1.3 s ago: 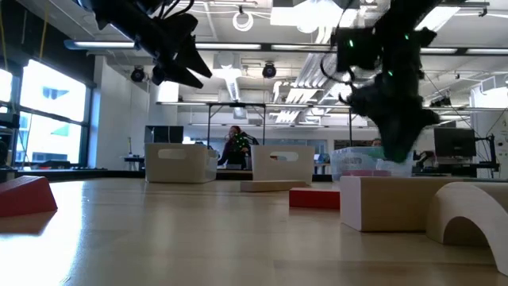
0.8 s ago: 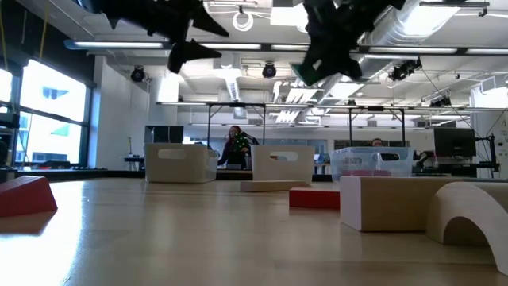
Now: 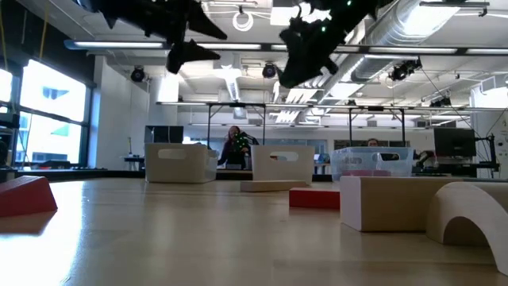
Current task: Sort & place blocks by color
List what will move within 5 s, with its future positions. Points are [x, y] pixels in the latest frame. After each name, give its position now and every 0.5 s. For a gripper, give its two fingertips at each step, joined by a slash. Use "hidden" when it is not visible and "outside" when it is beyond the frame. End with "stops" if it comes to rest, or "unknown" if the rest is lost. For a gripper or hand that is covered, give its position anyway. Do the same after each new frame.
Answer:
flat natural wood block: hidden hidden hidden hidden hidden hidden hidden hidden [49, 149] [98, 130] [160, 103]
robot's left gripper: [220, 56]/[226, 40] [173, 98]/[184, 89] [114, 114]/[126, 105] [57, 111]/[70, 100] outside/[2, 103] outside outside outside outside [109, 134]/[116, 130] [169, 104]/[174, 98]
robot's right gripper: [281, 84]/[287, 86] [280, 139]/[287, 141] [283, 145]/[293, 148] [272, 127]/[284, 132] [264, 107]/[276, 113] [265, 108]/[277, 114] [266, 108]/[277, 114] [266, 109]/[278, 115] [262, 106]/[272, 113] [253, 101]/[263, 109] [251, 97]/[262, 107]

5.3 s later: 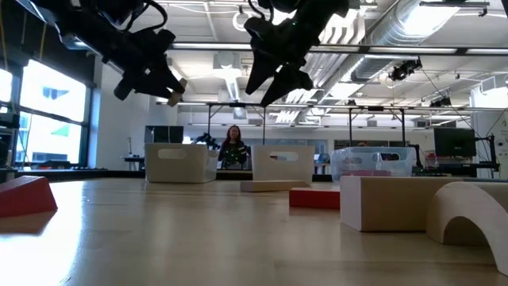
flat natural wood block: [177, 92] [182, 111] [186, 129] hidden hidden hidden hidden hidden hidden hidden hidden
flat red block: [324, 199] [324, 199] [324, 199] [324, 199] [324, 199] [324, 199] [324, 199] [324, 199] [324, 199] [324, 198] [324, 184]
robot's left gripper: [176, 96]/[181, 93] [181, 119]/[186, 116] [184, 135]/[191, 132] [185, 136]/[195, 131] [190, 119]/[200, 112] [174, 96]/[183, 86] [138, 92]/[148, 78] [115, 87]/[124, 69] [110, 83]/[118, 65] [113, 83]/[121, 67] [123, 84]/[132, 72]
robot's right gripper: [249, 94]/[262, 105] [246, 89]/[261, 101] [260, 93]/[275, 105] [261, 92]/[277, 104] [277, 88]/[291, 102] [288, 77]/[300, 96] [310, 78]/[317, 98] [323, 98]/[318, 111] [324, 183]/[324, 178] [332, 212]/[334, 207] [320, 187]/[325, 185]

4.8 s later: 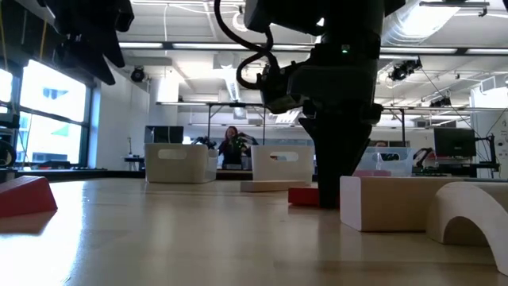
flat red block: [323, 197] [325, 165] [326, 133] [329, 107] [333, 108] [338, 109] [348, 118] [363, 132] [364, 139] [363, 168] [362, 172]
robot's left gripper: [117, 84]/[125, 69] [128, 84]/[136, 75] [162, 61]/[167, 52] [188, 65]/[193, 58] [217, 72]/[223, 61] [233, 84]/[240, 74] [243, 91]/[251, 81] [253, 109]/[262, 99] [255, 112]/[265, 103] [260, 117]/[272, 110] [259, 152]/[272, 146]
robot's right gripper: [330, 205]/[333, 203] [306, 152]/[314, 152] [306, 112]/[314, 110] [328, 110]/[335, 106] [327, 111]/[333, 106] [333, 116]/[338, 112] [359, 115]/[364, 111] [359, 135]/[366, 133] [359, 147]/[367, 146] [356, 148]/[369, 147] [354, 149]/[370, 147]

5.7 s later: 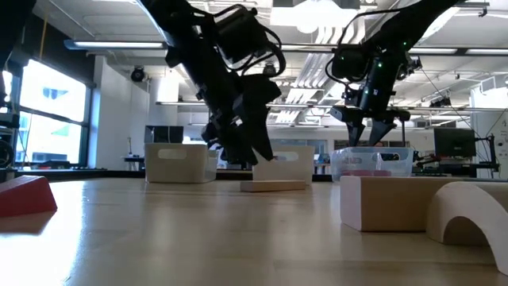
flat natural wood block: [273, 186] [273, 186] [275, 186] [260, 152] [229, 107] [193, 133] [184, 151] hidden hidden hidden hidden
robot's left gripper: [257, 162]/[271, 159] [258, 190]/[272, 189] [259, 189]/[264, 190] [244, 153]/[249, 152] [217, 108]/[223, 108] [180, 130]/[185, 131] [178, 150]/[184, 151] [176, 152]/[188, 152] [186, 133]/[198, 132] [199, 94]/[210, 89] [209, 76]/[218, 66]
robot's right gripper: [352, 148]/[369, 147] [351, 148]/[367, 148] [349, 149]/[365, 149] [352, 144]/[368, 145] [346, 111]/[362, 117] [340, 102]/[355, 110] [338, 90]/[352, 104] [355, 81]/[366, 99] [424, 57]/[424, 87] outside outside

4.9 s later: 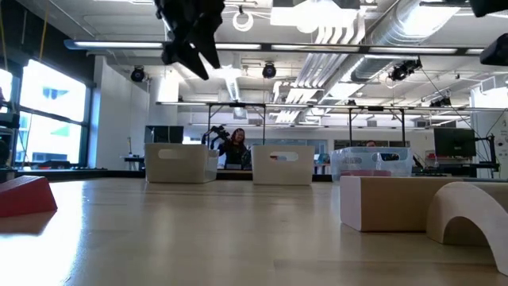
flat green block: hidden hidden hidden hidden hidden [462, 144] [342, 121] [288, 109] [292, 116] [292, 135] hidden
robot's right gripper: outside outside outside outside outside [470, 150]/[465, 154] [333, 121]/[334, 126] [276, 105]/[279, 109] [287, 115]/[291, 117] [290, 142]/[294, 143] [286, 142]/[295, 145]

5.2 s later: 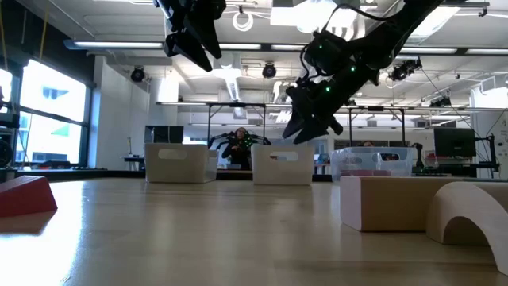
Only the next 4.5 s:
thick natural wood block: [406, 203] [406, 203] [406, 203] [406, 203] [406, 203] [406, 203] [406, 203] [404, 202] [395, 198] [389, 195]
robot's left gripper: [211, 70]/[220, 60] [196, 77]/[204, 69] stops
robot's right gripper: [284, 138]/[293, 143] [276, 81]/[282, 92] [286, 19]/[283, 44] outside/[330, 26] [399, 38]/[366, 77] [425, 132]/[385, 151] [430, 146]/[388, 163] [439, 178]/[394, 188] [431, 219]/[394, 219] [398, 197]/[382, 203]

